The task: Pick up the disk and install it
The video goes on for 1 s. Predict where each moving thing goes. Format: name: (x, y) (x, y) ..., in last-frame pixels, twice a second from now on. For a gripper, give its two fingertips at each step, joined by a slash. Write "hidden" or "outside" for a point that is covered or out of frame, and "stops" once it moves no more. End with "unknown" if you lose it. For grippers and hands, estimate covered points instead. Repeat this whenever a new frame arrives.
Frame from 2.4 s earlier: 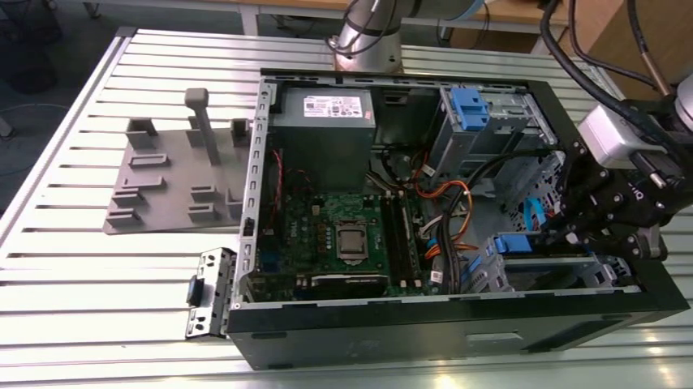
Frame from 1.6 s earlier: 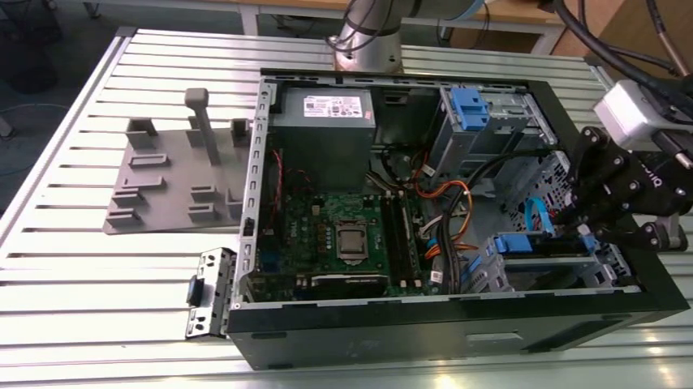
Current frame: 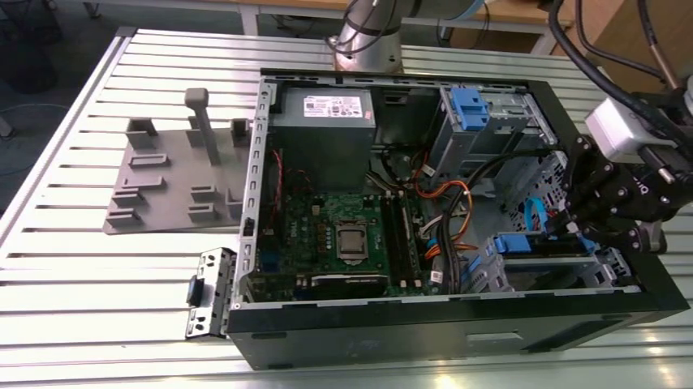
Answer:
gripper: (554, 230)/(554, 231) (555, 230)/(555, 231) (566, 222)/(566, 223)

